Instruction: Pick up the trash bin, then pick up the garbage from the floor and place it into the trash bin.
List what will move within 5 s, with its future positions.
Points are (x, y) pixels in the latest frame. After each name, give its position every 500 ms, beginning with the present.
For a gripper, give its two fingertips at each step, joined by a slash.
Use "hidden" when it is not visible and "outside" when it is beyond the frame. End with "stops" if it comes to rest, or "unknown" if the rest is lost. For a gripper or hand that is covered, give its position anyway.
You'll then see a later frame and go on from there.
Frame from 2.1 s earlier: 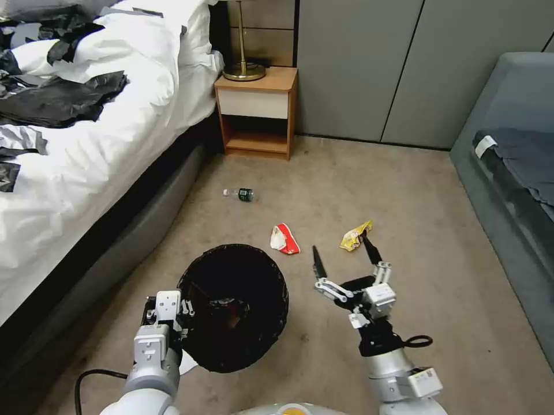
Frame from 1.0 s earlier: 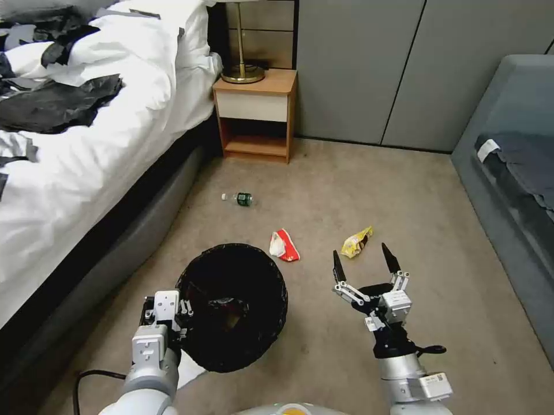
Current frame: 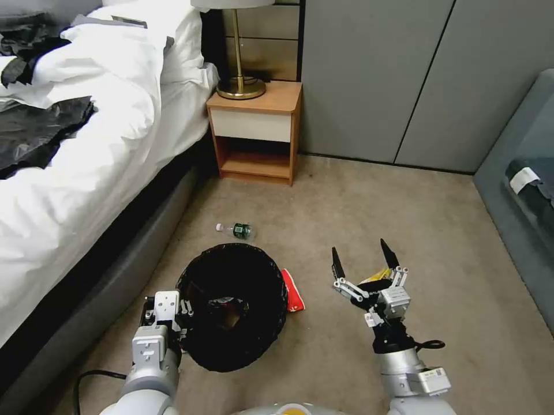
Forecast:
black trash bin: (231, 308) (233, 309) (234, 309) (235, 310) (235, 311) (236, 312) (237, 312) (239, 313) (243, 313) (248, 315) (251, 315)
yellow snack wrapper: (370, 287) (370, 287) (370, 287) (370, 286) (369, 285) (367, 285) (360, 280) (314, 262) (274, 266) (252, 292) (249, 298)
robot's left gripper: (181, 286)/(181, 286) (183, 286)/(183, 286) (184, 286)/(184, 286) (186, 288)/(186, 288) (186, 289)/(186, 289) (186, 289)/(186, 289) (188, 288)/(189, 288) (191, 288)/(191, 288) (194, 288)/(194, 288) (200, 290)/(201, 290) (203, 291)/(203, 291)
robot's right gripper: (380, 243)/(334, 251) (403, 246)/(362, 245) (400, 288)/(368, 281) (389, 291)/(360, 285) (377, 290)/(360, 287) (366, 288)/(365, 287) (368, 278)/(368, 277) (344, 216)/(344, 216) (265, 279)/(265, 279) (248, 293)/(248, 293) (253, 293)/(241, 306)

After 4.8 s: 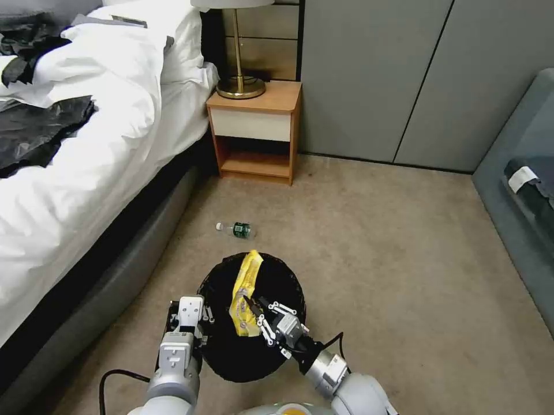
black trash bin: (251, 316) (251, 314) (250, 311) (244, 308) (232, 302) (228, 301) (228, 302) (229, 302) stops
yellow snack wrapper: (246, 295) (253, 303) (257, 308) (251, 306) (242, 300) (239, 298) (239, 298) (241, 298) stops
red and white wrapper: hidden hidden hidden hidden (287, 290) (287, 290) (287, 290) (295, 290) (317, 293) stops
clear bottle with green label: (236, 229) (236, 229) (236, 229) (236, 229) (236, 229) (236, 229) (236, 229) (248, 227) (275, 226) stops
robot's left gripper: (202, 291)/(203, 291) (205, 289)/(205, 289) (203, 285)/(203, 285) (195, 284)/(196, 284) (180, 279)/(180, 279) (176, 279)/(177, 279) (178, 280)/(178, 280) (180, 280)/(180, 280) stops
robot's right gripper: (251, 294)/(245, 300) (260, 290)/(237, 316) (269, 275)/(236, 315) (336, 215)/(286, 239) (390, 239)/(341, 248) (382, 244)/(335, 254) (377, 245)/(331, 253) (374, 243)/(328, 251) (373, 244)/(327, 253) (360, 244)/(322, 254) (337, 255)/(310, 268)

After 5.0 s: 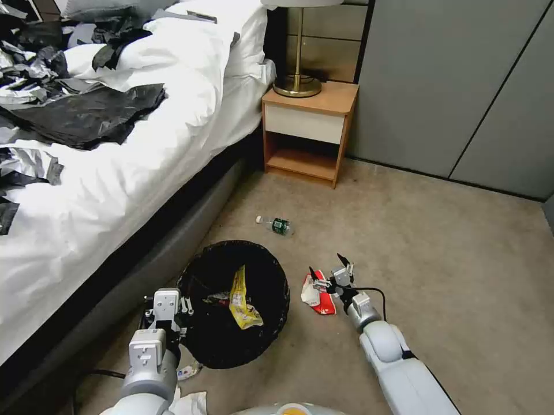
red and white wrapper: (318, 293) (317, 292) (309, 295) (306, 297) (309, 295) (308, 265) (307, 228) (294, 229) (273, 256) (253, 282) (248, 294)
robot's right gripper: (337, 255)/(310, 268) (334, 270)/(310, 282) (331, 277)/(308, 288) (319, 282)/(304, 290) (316, 285)/(314, 286) (316, 284)/(316, 284) (324, 225)/(324, 225) (278, 232)/(278, 233) (253, 276)/(253, 276) (257, 273)/(238, 292) (266, 271)/(232, 307)

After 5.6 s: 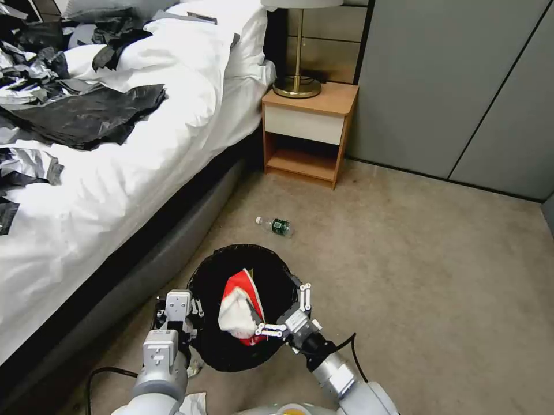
black trash bin: (241, 308) (243, 307) (241, 307) (235, 306) (231, 304) (230, 303) (228, 302) (227, 302) (225, 304) (223, 305) (218, 312)
yellow snack wrapper: hidden hidden (248, 304) (241, 304) (237, 302) (237, 301) (235, 300) (234, 301) (232, 302) (230, 303) hidden
red and white wrapper: (242, 308) (244, 309) (243, 310) (238, 309) (234, 308) (234, 307) (232, 306) (231, 306) (229, 307) (227, 309) (221, 315)
clear bottle with green label: (276, 226) (276, 226) (276, 226) (276, 226) (276, 226) (276, 226) (276, 240) (276, 250) (276, 253) stops
robot's left gripper: (193, 283)/(193, 283) (195, 282)/(195, 282) (193, 282)/(194, 282) (184, 283)/(185, 283) (181, 282)/(181, 282) (181, 281)/(181, 281) (177, 280)/(178, 280) (180, 280)/(180, 280) (179, 280)/(179, 280) (172, 283)/(172, 283) (167, 291)/(167, 291)
robot's right gripper: (280, 273)/(245, 304) (284, 279)/(246, 297) (289, 270)/(250, 287) (332, 237)/(283, 255) (354, 251)/(307, 262) (355, 254)/(310, 263) (352, 249)/(308, 259) (349, 248)/(305, 260) (342, 243)/(300, 258) (319, 235)/(293, 257) (301, 241)/(286, 267)

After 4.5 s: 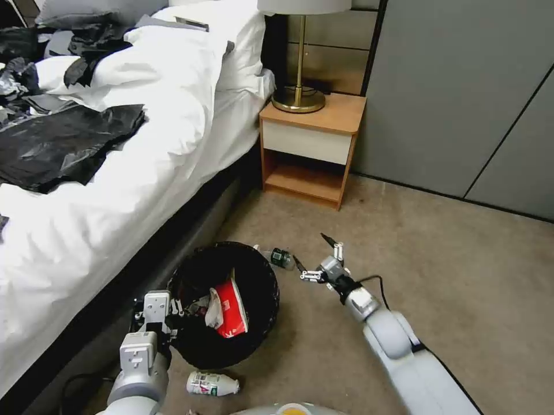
black trash bin: (223, 305) (218, 312) (217, 317) (217, 320) (216, 324) (217, 328) (218, 329) (218, 329) (219, 329) (221, 335) (221, 337)
red and white wrapper: (227, 309) (221, 315) (219, 320) (219, 323) (217, 328) (217, 332) (218, 333) (218, 333) (218, 333) (219, 338) (219, 341)
robot's left gripper: (172, 283)/(172, 283) (167, 291)/(167, 291) (170, 292)/(170, 292) (167, 297)/(167, 297) (165, 301)/(165, 301) (168, 303)/(168, 303) (169, 303)/(169, 303) (169, 304)/(169, 304) (170, 304)/(170, 304) (172, 307)/(172, 307) (172, 310)/(172, 310)
robot's right gripper: (319, 235)/(293, 257) (301, 241)/(286, 267) (298, 240)/(284, 264) (291, 239)/(276, 262) (289, 247)/(273, 269) (293, 258)/(275, 278) (296, 257)/(281, 272) (295, 248)/(275, 265) (291, 243)/(270, 258) (305, 248)/(282, 257) (305, 247)/(282, 255)

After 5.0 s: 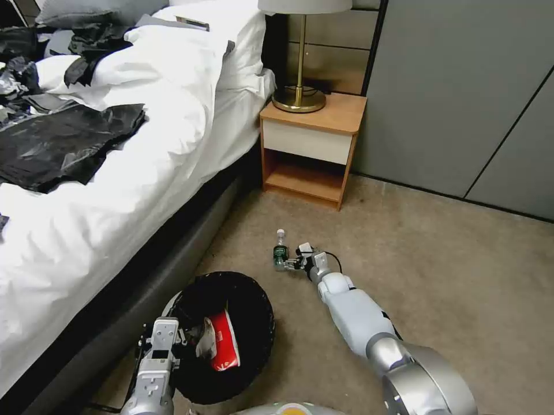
clear bottle with green label: (280, 252) (280, 251) (280, 251) (280, 251) (280, 251) (281, 252) (281, 251) (282, 250) (283, 250) (280, 246) (276, 239)
robot's right gripper: (305, 247)/(282, 255) (301, 235)/(278, 245) (304, 243)/(281, 252) (298, 241)/(276, 251) (296, 242)/(274, 254) (297, 249)/(275, 260) (299, 249)/(277, 258) (294, 251)/(280, 257) (289, 255)/(286, 257) (289, 256)/(287, 257) (264, 226)/(262, 227)

